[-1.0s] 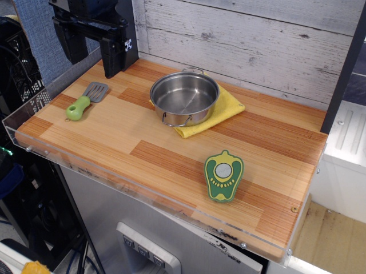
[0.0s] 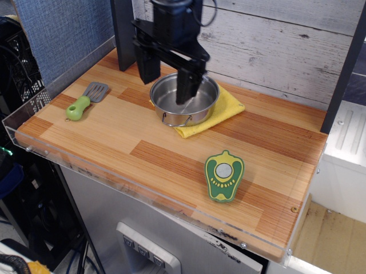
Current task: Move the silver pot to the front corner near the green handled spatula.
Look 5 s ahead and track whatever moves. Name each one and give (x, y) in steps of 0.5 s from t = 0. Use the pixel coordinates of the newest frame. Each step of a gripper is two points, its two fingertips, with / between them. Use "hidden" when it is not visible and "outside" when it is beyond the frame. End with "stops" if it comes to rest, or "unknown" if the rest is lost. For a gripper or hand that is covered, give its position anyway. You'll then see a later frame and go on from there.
silver pot: (185, 99) (185, 99) (181, 97) (177, 96) (173, 94) (158, 94) (148, 94) (103, 62) (75, 116) (94, 131) (100, 134)
yellow folded cloth: (198, 105) (198, 105) (194, 102) (193, 101) (191, 99) stops
black robot gripper: (150, 81)/(184, 102) (169, 93)/(201, 113) (174, 101)/(198, 115) (173, 103)/(193, 116) (171, 105)/(188, 117) (170, 107)/(179, 113) (163, 100)/(171, 104) (104, 54)/(112, 56) (72, 111)/(80, 113) (96, 132)/(104, 135) (102, 136)/(115, 142)

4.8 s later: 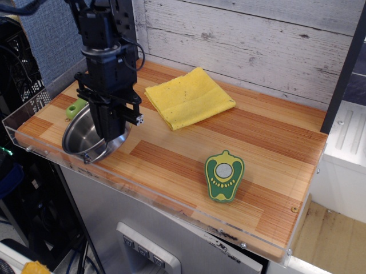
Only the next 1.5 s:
silver pot: (97, 132) (104, 136) stops
black robot gripper: (104, 136)/(112, 140) (99, 135)/(119, 145) (71, 76)/(106, 90) (51, 41)/(93, 55)

